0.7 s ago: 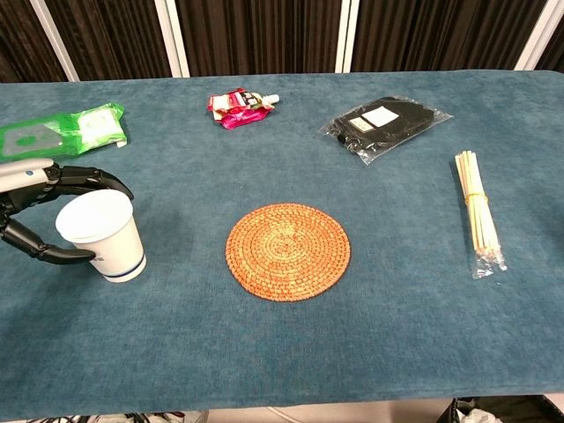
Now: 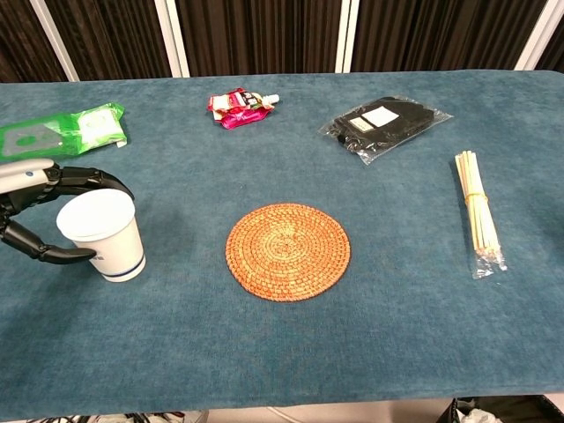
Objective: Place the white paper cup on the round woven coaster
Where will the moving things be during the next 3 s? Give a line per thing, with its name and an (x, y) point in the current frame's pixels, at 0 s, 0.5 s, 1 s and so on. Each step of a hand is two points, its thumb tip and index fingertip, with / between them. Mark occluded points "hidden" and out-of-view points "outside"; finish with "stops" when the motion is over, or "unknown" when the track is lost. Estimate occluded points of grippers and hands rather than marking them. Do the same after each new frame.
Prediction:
white paper cup: (103, 234) (99, 231) (126, 204) (221, 185) (270, 211) (281, 225) (281, 225)
black and silver robot hand: (94, 254)/(133, 197) (91, 251)/(130, 195) (117, 224)/(154, 166) (215, 202)/(241, 139) (263, 229)/(289, 163) (257, 245)/(289, 154) (216, 220)/(256, 124)

